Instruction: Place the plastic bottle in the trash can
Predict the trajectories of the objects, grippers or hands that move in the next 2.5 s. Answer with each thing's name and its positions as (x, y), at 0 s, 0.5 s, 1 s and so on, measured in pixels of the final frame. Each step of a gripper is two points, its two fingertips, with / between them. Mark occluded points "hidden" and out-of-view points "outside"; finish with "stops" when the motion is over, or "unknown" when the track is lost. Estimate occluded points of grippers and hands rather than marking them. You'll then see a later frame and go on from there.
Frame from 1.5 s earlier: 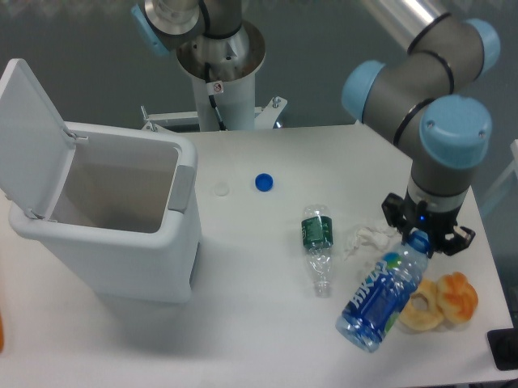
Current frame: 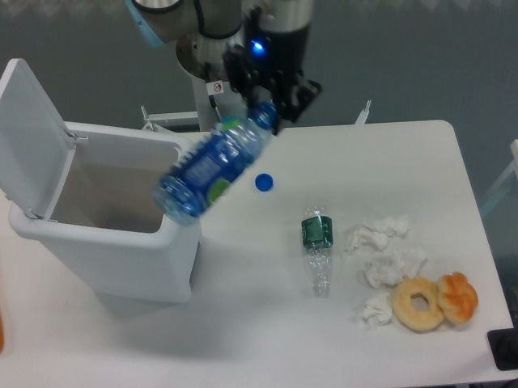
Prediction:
blue-labeled plastic bottle: (214, 166) (161, 135) (150, 152) (138, 168) (140, 189) (141, 210)
black robot gripper: (259, 109)/(275, 124) (211, 81)/(228, 95) (199, 100)/(215, 113) (187, 119)/(202, 131) (187, 116)/(218, 139) (186, 113)/(234, 147)

